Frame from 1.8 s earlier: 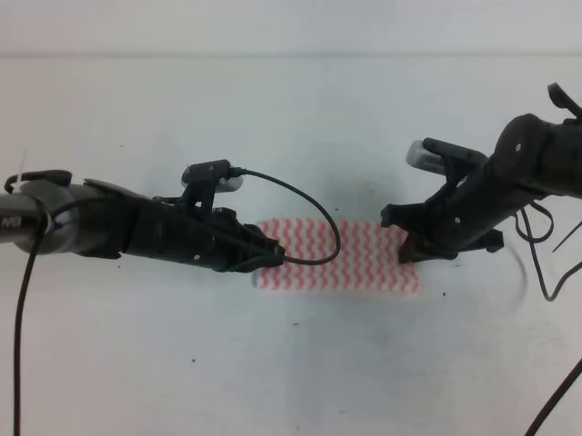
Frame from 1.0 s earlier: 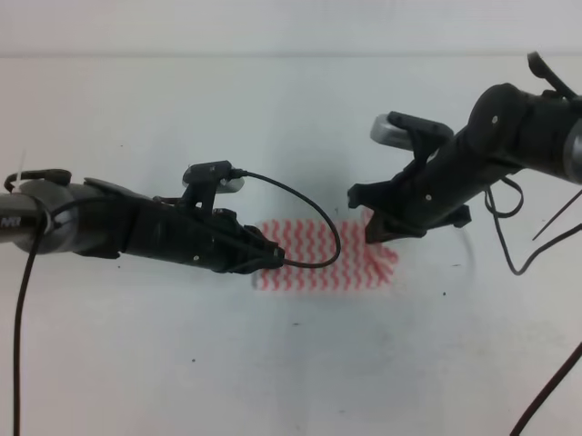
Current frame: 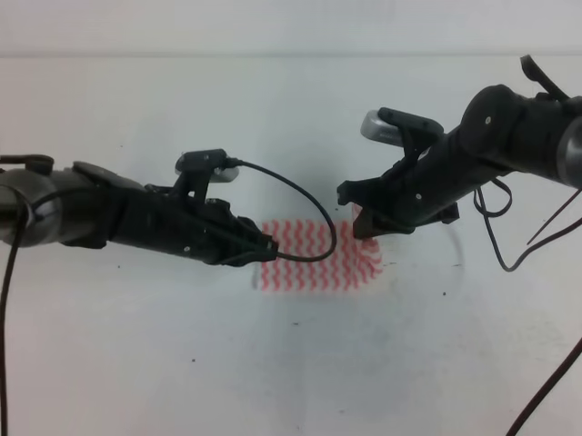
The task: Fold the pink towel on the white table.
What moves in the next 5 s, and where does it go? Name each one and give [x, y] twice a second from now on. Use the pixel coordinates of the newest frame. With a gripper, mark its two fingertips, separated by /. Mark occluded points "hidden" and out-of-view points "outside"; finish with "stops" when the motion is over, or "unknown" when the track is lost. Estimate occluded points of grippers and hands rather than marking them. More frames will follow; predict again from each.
robot's left gripper: [282, 260]/[283, 260] [281, 273]/[282, 273] [295, 279]/[296, 280] [301, 278]/[301, 278] [296, 266]/[296, 266] [293, 263]/[293, 263] [302, 276]/[302, 276] [301, 280]/[301, 280] [302, 280]/[302, 280] [303, 277]/[303, 277] [302, 268]/[302, 268]
robot's right gripper: [357, 228]/[357, 228] [353, 226]/[353, 226] [333, 222]/[333, 222] [324, 230]/[324, 231] [323, 235]/[323, 236] [323, 237]/[323, 237] [322, 238]/[322, 238] [308, 227]/[308, 227] [300, 235]/[300, 235] [301, 240]/[301, 240] [301, 240]/[301, 240]

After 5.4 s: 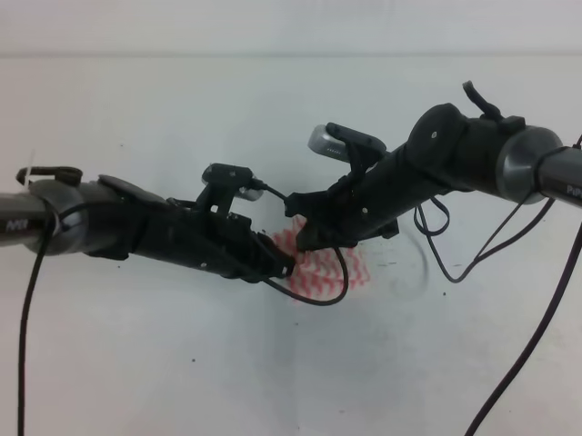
robot's left gripper: [300, 276]/[300, 276] [301, 279]/[301, 279] [301, 275]/[301, 275] [282, 260]/[282, 260] [261, 247]/[261, 247] [261, 247]/[261, 247] [261, 247]/[261, 247] [261, 246]/[261, 246] [261, 246]/[261, 246] [266, 242]/[266, 242] [272, 237]/[272, 237]
robot's right gripper: [299, 240]/[299, 240] [294, 244]/[294, 244] [292, 247]/[292, 247] [292, 247]/[292, 247] [290, 247]/[290, 247] [277, 248]/[297, 253] [282, 252]/[300, 257] [296, 271]/[296, 271] [302, 278]/[302, 278] [325, 259]/[325, 259] [341, 256]/[341, 256]

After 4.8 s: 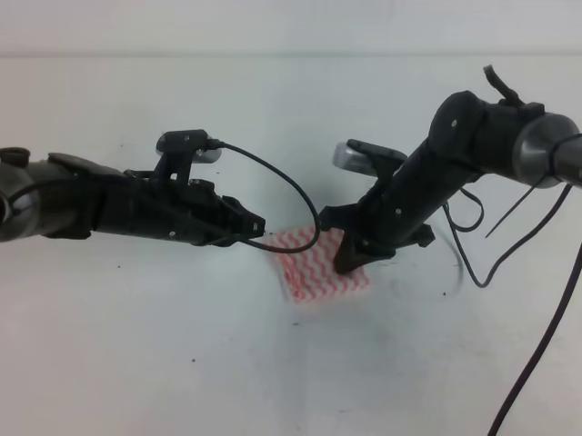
robot's left gripper: [271, 236]/[271, 237] [287, 241]/[287, 241] [305, 256]/[305, 256] [313, 264]/[313, 265] [301, 277]/[302, 277] [305, 241]/[305, 241] [303, 242]/[304, 242] [311, 232]/[311, 232] [337, 220]/[337, 220] [350, 232]/[351, 232] [363, 233]/[363, 233]
robot's right gripper: [337, 261]/[337, 261] [345, 250]/[345, 250] [349, 259]/[349, 259] [349, 266]/[349, 266] [349, 265]/[349, 265] [351, 270]/[352, 270] [352, 282]/[352, 282] [361, 233]/[361, 233] [408, 203]/[408, 203] stops

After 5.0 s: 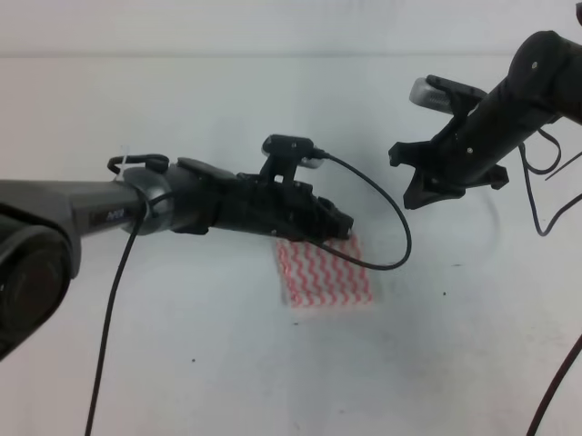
robot's left gripper: [364, 231]/[364, 231] [365, 246]/[365, 246] [367, 262]/[367, 262] [350, 245]/[350, 246] [286, 180]/[287, 181] [95, 159]/[96, 159] outside outside [13, 357]/[14, 357] stops
robot's right gripper: [408, 200]/[408, 200] [405, 201]/[405, 201] [399, 201]/[399, 201] [398, 184]/[398, 184] [426, 123]/[426, 123] [521, 103]/[521, 103] outside outside outside outside outside

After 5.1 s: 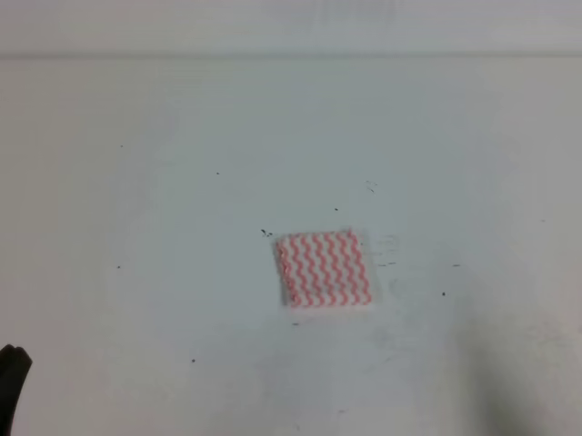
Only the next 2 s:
robot's left gripper: [13, 356]/[14, 357] [13, 357]/[14, 357] [12, 356]/[13, 357] outside outside

